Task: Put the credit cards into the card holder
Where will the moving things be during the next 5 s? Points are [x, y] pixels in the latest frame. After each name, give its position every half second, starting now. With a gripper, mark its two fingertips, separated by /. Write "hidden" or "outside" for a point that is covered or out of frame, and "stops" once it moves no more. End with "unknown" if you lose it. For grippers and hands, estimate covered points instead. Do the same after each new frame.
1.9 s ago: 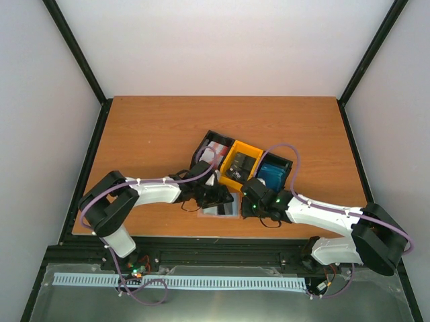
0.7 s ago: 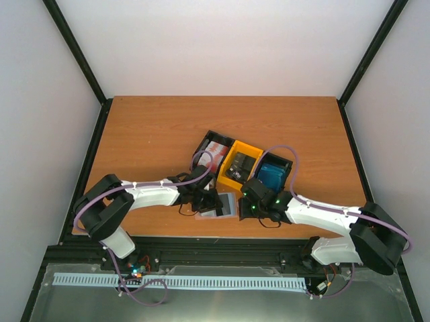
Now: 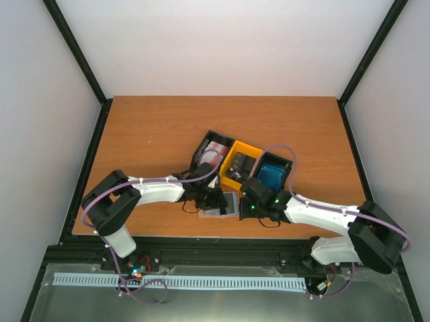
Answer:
black VIP card: [242, 209] [241, 208] [243, 203] [242, 208] [240, 212] [240, 213] [239, 213] [233, 211] [225, 210] [217, 204] [224, 201]
robot's left gripper: [220, 207]/[227, 206] [222, 204]/[230, 204] [213, 199]/[224, 198] [210, 205]/[217, 205] [213, 207]/[217, 206] [213, 206]/[217, 206] [214, 206]/[217, 206] [214, 206]/[217, 206] [203, 198]/[207, 197] [194, 197]/[200, 195] [201, 203]/[207, 201]
robot's right gripper: [242, 208]/[242, 208] [240, 207]/[240, 207] [246, 202]/[246, 202] [243, 208]/[243, 208] [239, 212]/[239, 212] [240, 213]/[240, 213] [238, 212]/[238, 212] [234, 211]/[234, 211] [224, 210]/[224, 210] [216, 205]/[216, 205] [224, 200]/[224, 200]

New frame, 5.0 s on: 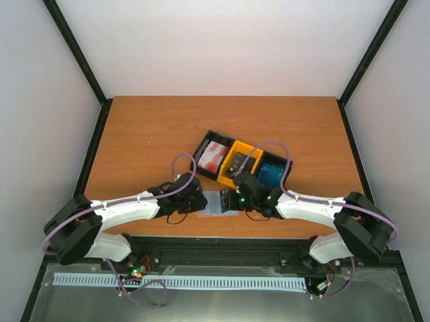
black VIP card: [224, 201] [222, 201] [219, 202] [220, 201] [219, 201] [219, 202] [216, 203] [213, 203] [210, 203] stops
robot's left gripper: [200, 203]/[207, 202] [197, 206]/[204, 204] [199, 206]/[203, 205] [198, 206]/[203, 205] [199, 206]/[203, 205] [199, 206]/[203, 205] [198, 206]/[203, 205] [198, 206]/[203, 205] [198, 206]/[204, 205] [187, 204]/[202, 200] [182, 188]/[202, 181]
robot's right gripper: [224, 200]/[225, 200] [222, 201]/[222, 201] [218, 202]/[218, 202] [220, 201]/[221, 201] [216, 202]/[216, 202] [214, 203]/[216, 203] [210, 206]/[218, 207] [210, 206]/[219, 206] [205, 208]/[213, 208] [215, 197]/[228, 196] [241, 165]/[259, 161]

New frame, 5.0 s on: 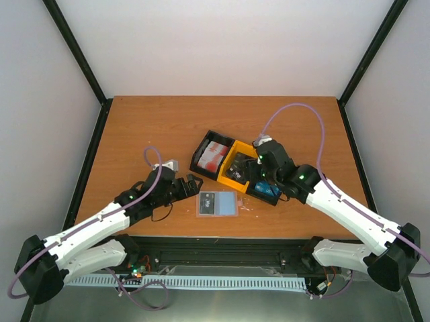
black and yellow three-bin tray: [241, 166] [241, 166] [241, 166] [241, 166] [240, 163] [235, 159] stops
blue VIP card: [270, 179] [270, 179] [270, 179] [270, 179] [266, 179] [260, 176] [259, 174] [259, 174] [257, 176] [254, 179] [252, 180]
robot's left gripper: [182, 188]/[202, 181] [189, 180]/[206, 172] [192, 177]/[208, 169] [193, 167]/[209, 162] [193, 161]/[208, 158] [191, 153]/[205, 150] [196, 158]/[207, 154] stops
robot's right gripper: [242, 164]/[260, 161] [250, 165]/[268, 162] [262, 176]/[276, 174] [262, 181]/[274, 179] [258, 175]/[268, 173] [251, 163]/[261, 160] [250, 181]/[258, 178] [248, 180]/[257, 177] [248, 182]/[256, 178] [244, 183]/[251, 181] [240, 183]/[246, 183]

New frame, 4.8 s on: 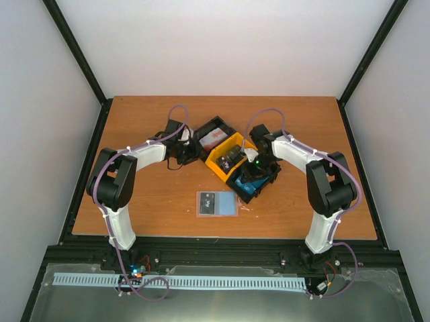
blue VIP card: [253, 180] [251, 181] [249, 181] [246, 174] [243, 167] [227, 160] [218, 157] [216, 151] [215, 143] [212, 137] [212, 135]
blue VIP card: hidden hidden hidden hidden hidden hidden hidden hidden [217, 143] [214, 136] [214, 135]
robot's left gripper: [198, 158]/[207, 154] [198, 158]/[207, 154] [198, 158]/[207, 154] [197, 159]/[208, 154] [194, 161]/[207, 154] [209, 165]/[217, 158] [215, 162]/[216, 157] [215, 156]/[215, 156] [213, 145]/[213, 145] [211, 139]/[210, 139] [211, 137]/[211, 137]
robot's right gripper: [241, 183]/[247, 182] [240, 187]/[246, 187] [240, 189]/[244, 188] [246, 177]/[246, 177] [246, 164]/[246, 164] [226, 155]/[226, 155] [221, 156]/[221, 156] [218, 152]/[221, 154] [224, 139]/[225, 141] stops

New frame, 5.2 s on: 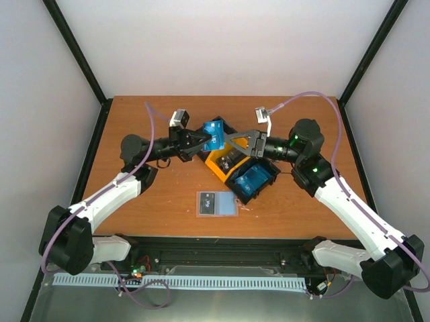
blue VIP card: [213, 135] [214, 135] [213, 135] [213, 134] [212, 130] [214, 132] [214, 129] [214, 129] [209, 138] [206, 183] [208, 198]
blue VIP card: [215, 135] [216, 135] [215, 135] [215, 134] [214, 130] [216, 132] [218, 128] [230, 122] [241, 129] [235, 187] [240, 205]
robot's left gripper: [212, 138]/[211, 138] [213, 138]/[213, 138] [212, 138]/[212, 137] [211, 137]/[211, 136] [211, 134]/[211, 134] [214, 136]/[214, 136] [214, 132]/[214, 131] [213, 132]/[213, 131] [207, 139]/[207, 139] [203, 195]/[203, 195] [207, 200]/[207, 200]
robot's right gripper: [225, 138]/[226, 139] [224, 140]/[224, 141] [224, 140]/[224, 141] [223, 139]/[224, 140] [222, 136]/[223, 138] [216, 138]/[218, 140] [219, 133]/[219, 133] [231, 127]/[231, 127] [243, 132]/[243, 132] [232, 194]/[232, 194] [247, 211]/[247, 211]

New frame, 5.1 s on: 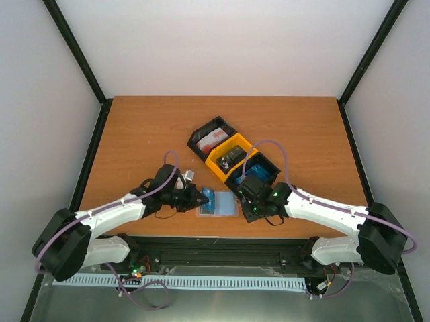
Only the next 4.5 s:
black VIP card: [207, 203] [209, 204] [211, 205] [212, 207] [212, 208] [210, 210] [207, 211] stops
blue VIP card: [208, 199] [209, 200] [209, 202] [210, 201] [210, 200] [209, 201] [207, 204] [205, 206] [209, 207] [212, 208]
blue VIP card: [242, 206] [237, 202] [232, 198] hidden hidden hidden hidden hidden hidden hidden
robot's left gripper: [208, 201]/[208, 201] [210, 200]/[210, 200] [208, 203]/[209, 203] [211, 203]/[211, 203] [212, 201]/[212, 201] [208, 204]/[209, 204] [204, 205]/[204, 205] [206, 208]/[206, 208] [208, 211]/[208, 211] [212, 210]/[212, 210]
robot's right gripper: [249, 211]/[249, 211] [253, 204]/[253, 204] [237, 199]/[237, 199] [238, 201]/[238, 201] [244, 200]/[244, 199] [238, 203]/[238, 203] [234, 209]/[234, 209] stops

